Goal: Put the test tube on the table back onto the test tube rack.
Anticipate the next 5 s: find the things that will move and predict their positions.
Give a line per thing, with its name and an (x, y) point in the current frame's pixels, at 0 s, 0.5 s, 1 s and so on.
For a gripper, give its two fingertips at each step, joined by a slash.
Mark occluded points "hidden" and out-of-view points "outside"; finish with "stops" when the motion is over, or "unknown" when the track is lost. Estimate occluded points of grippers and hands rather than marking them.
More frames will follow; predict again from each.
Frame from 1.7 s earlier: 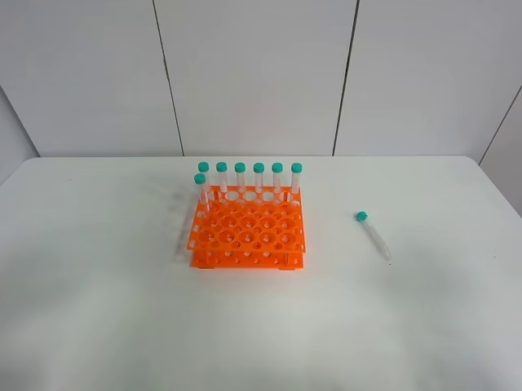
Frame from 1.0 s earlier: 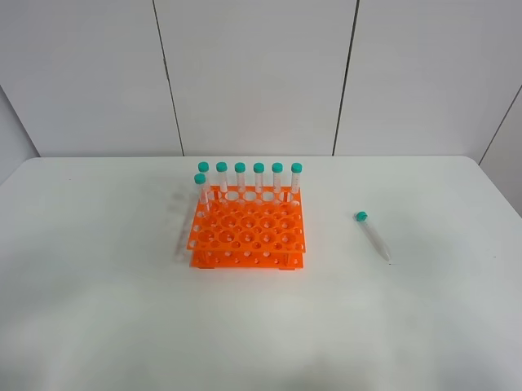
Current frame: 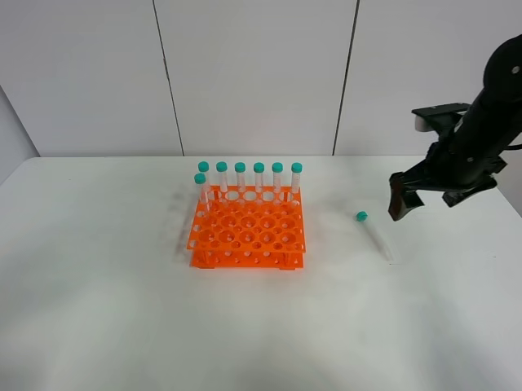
clear test tube with green cap: (374, 236) (374, 236) (374, 236) (374, 236) (374, 236) (374, 236) (375, 236) (379, 221) (371, 177) (314, 184) (296, 202)
right gripper: (395, 219)/(450, 204) (377, 232)/(428, 218) (360, 244)/(407, 232) (356, 248)/(401, 237) (361, 247)/(402, 239) (367, 250)/(397, 243) (373, 250)/(392, 246) (381, 235)/(391, 232) (375, 195)/(384, 191) (324, 207)/(331, 200) (305, 223)/(313, 215)

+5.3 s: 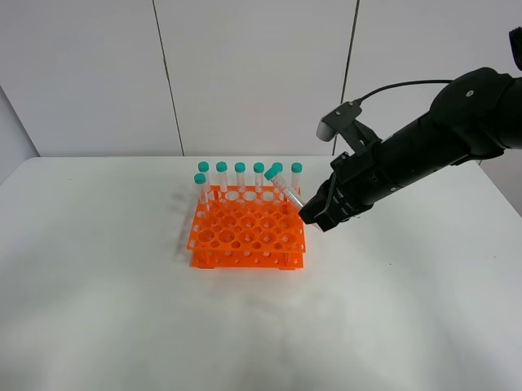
clear test tube with green cap: (294, 200) (296, 201) (290, 204) (285, 208) (283, 204) (283, 197) stops
left gripper: outside outside outside (119, 144)/(95, 152) (160, 148)/(131, 159) (217, 155)/(184, 171) (251, 163)/(220, 182) (269, 165)/(238, 184) (277, 163)/(246, 180) (284, 161)/(253, 177) (280, 163)/(258, 175)
right gripper: (303, 219)/(311, 211) (306, 222)/(313, 213) (301, 224)/(308, 215) (295, 226)/(303, 216) (294, 222)/(301, 213) (294, 217)/(302, 208) stops

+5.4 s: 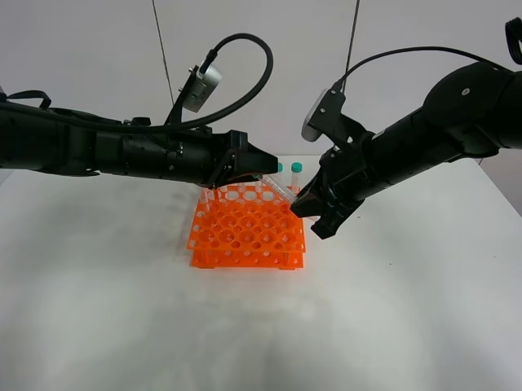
right gripper: (294, 213)/(302, 204) (294, 213)/(302, 204) (289, 221)/(305, 194) (286, 226)/(315, 177) (295, 217)/(328, 167) (304, 207)/(340, 158) (325, 167)/(369, 144) (382, 167)/(439, 159) (431, 193)/(498, 191) outside outside

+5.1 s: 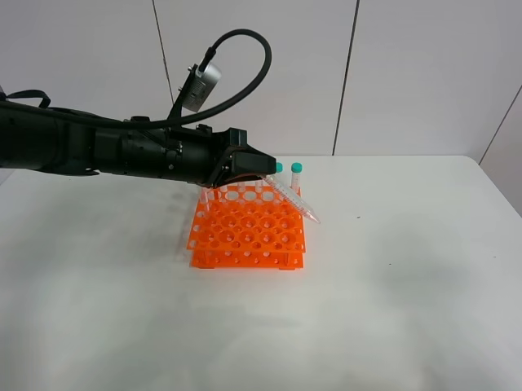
clear test tube with green cap: (286, 194) (287, 194) (284, 178) (241, 171) (219, 174) (228, 172) (230, 169) (219, 169) (220, 174) (223, 177) (223, 181)
left gripper: (275, 165)/(268, 170) (275, 165)/(268, 170) (272, 150)/(264, 155) (226, 149)/(234, 148) (206, 154)/(221, 151) (217, 151)/(233, 151) (221, 148)/(237, 148) (208, 148)/(224, 148) (210, 154)/(225, 154) (213, 158)/(229, 158) (213, 162)/(230, 162)

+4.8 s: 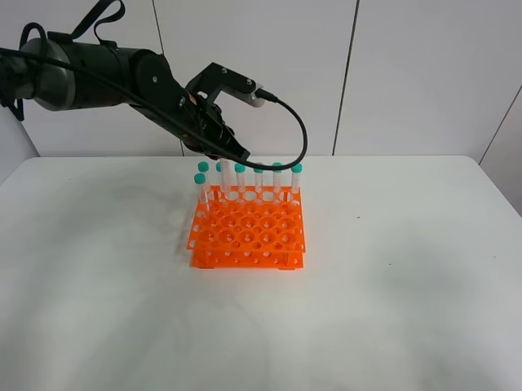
clear test tube with green cap: (226, 175) (221, 184) (222, 184) (221, 189) (222, 189) (222, 192) (223, 196) stops
left gripper: (216, 157)/(232, 157) (212, 166)/(228, 166) (213, 166)/(229, 166) (212, 172)/(229, 172) (213, 172)/(229, 172) (213, 176)/(229, 176) (214, 181)/(230, 181) stops

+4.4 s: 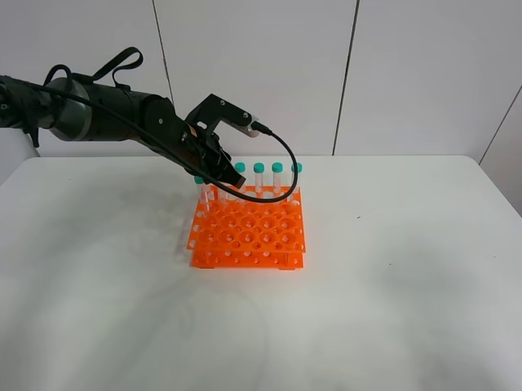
left gripper: (214, 182)/(230, 182) (214, 184)/(230, 184) (214, 186)/(230, 186) (214, 188)/(230, 188) (212, 190)/(231, 190) (202, 185)/(236, 187) (176, 156)/(224, 166) (149, 130)/(208, 147) (83, 160)/(136, 162) (42, 158)/(103, 161) outside

